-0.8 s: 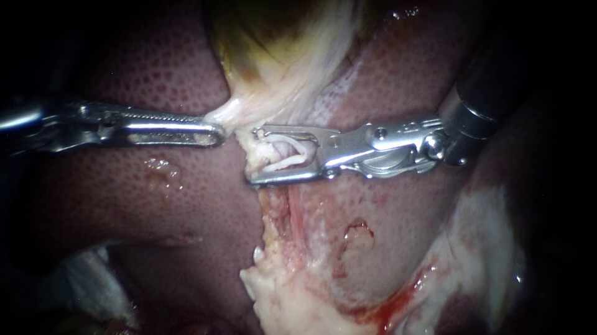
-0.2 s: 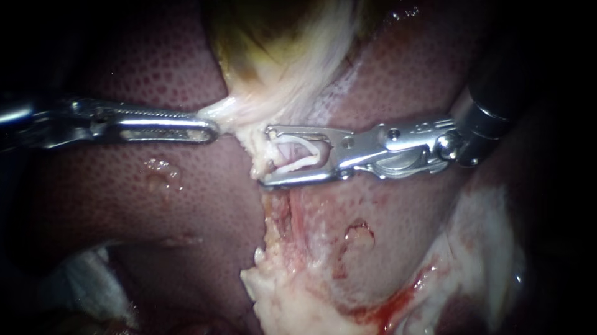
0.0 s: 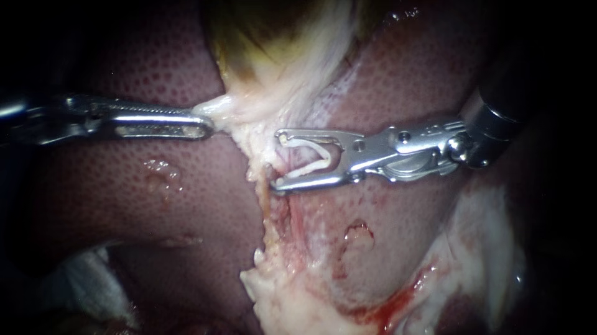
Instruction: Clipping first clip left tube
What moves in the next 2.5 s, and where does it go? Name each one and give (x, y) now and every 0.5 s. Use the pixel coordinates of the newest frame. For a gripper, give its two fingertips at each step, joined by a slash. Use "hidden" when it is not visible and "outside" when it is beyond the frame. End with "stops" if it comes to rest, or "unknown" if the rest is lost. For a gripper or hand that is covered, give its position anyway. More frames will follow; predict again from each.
white surgical clip: (302, 159) (300, 194) (295, 225) (280, 237) (267, 246) (260, 246)
right gripper: (277, 134)/(273, 190) (273, 173)/(271, 226) (267, 206)/(267, 256) (254, 220)/(254, 267) (240, 230)/(243, 275) (233, 230)/(236, 274)

